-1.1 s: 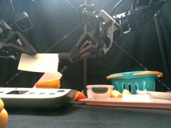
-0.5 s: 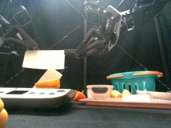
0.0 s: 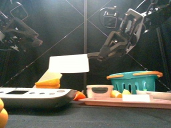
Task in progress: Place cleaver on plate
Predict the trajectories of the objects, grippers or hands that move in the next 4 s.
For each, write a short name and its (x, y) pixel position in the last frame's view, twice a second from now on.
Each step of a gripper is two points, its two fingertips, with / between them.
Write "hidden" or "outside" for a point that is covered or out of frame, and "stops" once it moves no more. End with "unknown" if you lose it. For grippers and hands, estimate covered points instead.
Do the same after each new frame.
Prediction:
cleaver with black handle: (75, 63) (103, 68) (106, 80) (108, 89) (110, 90) (112, 90) (114, 90) (115, 91) (120, 94)
left gripper: (38, 35)/(42, 42) (38, 36)/(42, 43) (38, 37)/(42, 44) (38, 39)/(42, 46) (38, 39)/(42, 46) stops
right gripper: (98, 58)/(99, 59) (124, 61)/(125, 63) (126, 74)/(127, 75) (128, 84)/(129, 85) (130, 83)/(131, 84) (132, 83)/(133, 84) (134, 83)/(135, 84) (135, 84)/(136, 85) (135, 81)/(136, 87)

